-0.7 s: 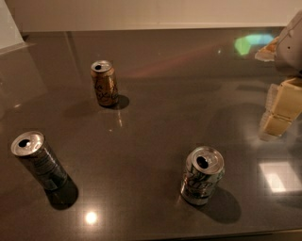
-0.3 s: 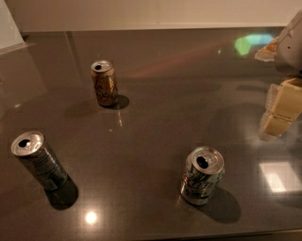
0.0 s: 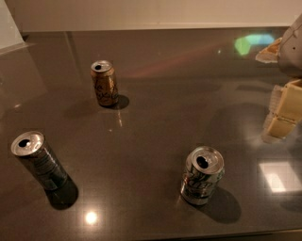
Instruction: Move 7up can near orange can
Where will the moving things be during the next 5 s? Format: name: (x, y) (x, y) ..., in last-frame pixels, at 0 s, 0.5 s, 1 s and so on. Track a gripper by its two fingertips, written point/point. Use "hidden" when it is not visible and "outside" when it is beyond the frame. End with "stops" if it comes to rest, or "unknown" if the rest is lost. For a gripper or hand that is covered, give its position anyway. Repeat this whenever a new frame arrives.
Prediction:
silver-green 7up can: (202, 176) (202, 176) (202, 176) (202, 176) (201, 175) (198, 175) (191, 165) (177, 144) (162, 117) (150, 96) (146, 89)
robot gripper: (257, 59)/(268, 141) (246, 74)/(265, 166) (227, 92)/(250, 187) (203, 110)/(230, 206) (191, 128)/(213, 205) (184, 145)/(198, 193) (176, 142)/(184, 179) (163, 125)/(167, 154) (150, 103)/(151, 124) (140, 85)/(138, 99) (137, 79)/(134, 91)

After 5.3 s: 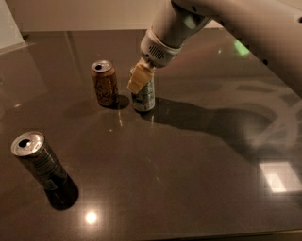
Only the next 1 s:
robot gripper: (133, 77)/(129, 89) (129, 74)/(126, 86) (128, 72)/(125, 85)

